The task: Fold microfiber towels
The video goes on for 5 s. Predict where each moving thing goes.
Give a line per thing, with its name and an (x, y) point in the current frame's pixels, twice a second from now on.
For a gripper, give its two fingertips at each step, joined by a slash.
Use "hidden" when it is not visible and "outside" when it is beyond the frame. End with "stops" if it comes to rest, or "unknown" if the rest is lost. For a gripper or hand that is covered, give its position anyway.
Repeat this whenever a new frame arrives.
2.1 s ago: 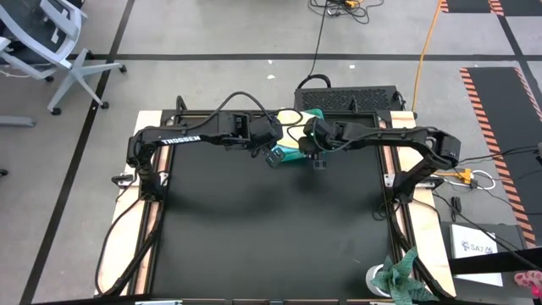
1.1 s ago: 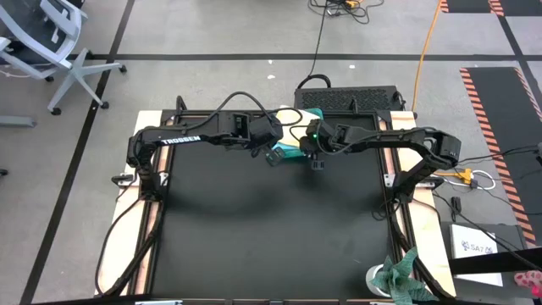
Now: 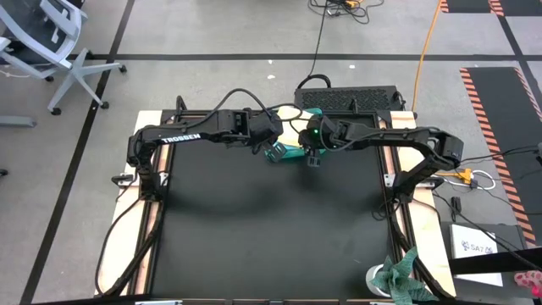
robot's left gripper: (272, 132)/(275, 136) (272, 132)/(275, 136) (272, 132)/(275, 136) (272, 132)/(275, 136) (272, 132)/(275, 136) (272, 132)/(275, 136) (272, 132)/(275, 136) (272, 132)/(275, 136) (272, 132)/(275, 135) (278, 119)/(281, 122) (297, 123)/(299, 125)
robot's right gripper: (300, 148)/(302, 138) (300, 145)/(302, 135) (301, 145)/(303, 136) (302, 147)/(305, 138) (302, 144)/(303, 141) (306, 145)/(306, 145) (311, 140)/(311, 140) (315, 147)/(315, 146) (315, 145)/(318, 137) (312, 143)/(316, 133) (327, 134)/(332, 124)

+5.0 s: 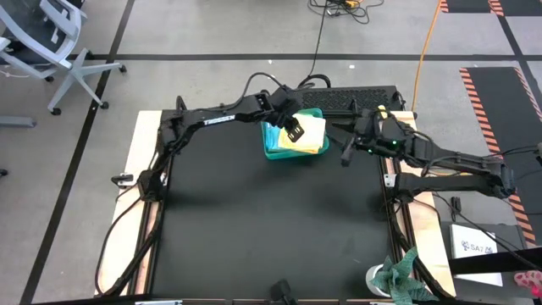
robot's left gripper: (296, 122)/(298, 125) (295, 123)/(298, 125) (294, 120)/(297, 122) (292, 117)/(295, 118) (281, 107)/(283, 108) (283, 112)/(288, 115) (284, 112)/(291, 116) (284, 116)/(290, 120) (289, 116)/(295, 119) (291, 117)/(292, 118) (275, 126)/(275, 126)

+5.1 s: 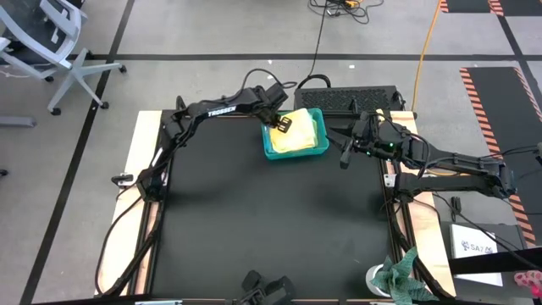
robot's left gripper: (275, 125)/(275, 125) (278, 121)/(281, 124) (273, 111)/(279, 114) (268, 104)/(274, 108) (256, 120)/(263, 125) (259, 122)/(266, 127) (270, 110)/(277, 115) (285, 130)/(286, 130) (283, 137)/(283, 137) (281, 121)/(282, 121) (261, 131)/(262, 131)
robot's right gripper: (326, 135)/(330, 128) (326, 136)/(330, 129) (326, 138)/(329, 131) (304, 142)/(304, 142) (304, 140)/(304, 140) (301, 144)/(301, 144) (310, 130)/(310, 130) (305, 134)/(305, 134) (303, 143)/(303, 143) (303, 131)/(303, 131) (318, 137)/(318, 137)

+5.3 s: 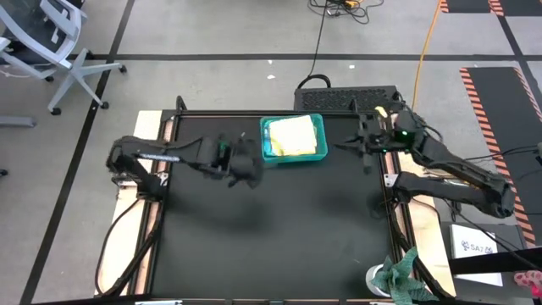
robot's left gripper: (254, 152)/(254, 152) (244, 171)/(244, 171) (237, 169)/(237, 169) (230, 173)/(230, 174) (229, 179)/(229, 179) (229, 182)/(229, 183) (229, 187)/(229, 188) stops
robot's right gripper: (334, 144)/(334, 144) (344, 159)/(344, 159) (362, 164)/(362, 164) (338, 171)/(338, 171) (337, 165)/(337, 165) (337, 165)/(337, 165) (340, 188)/(340, 188) stops

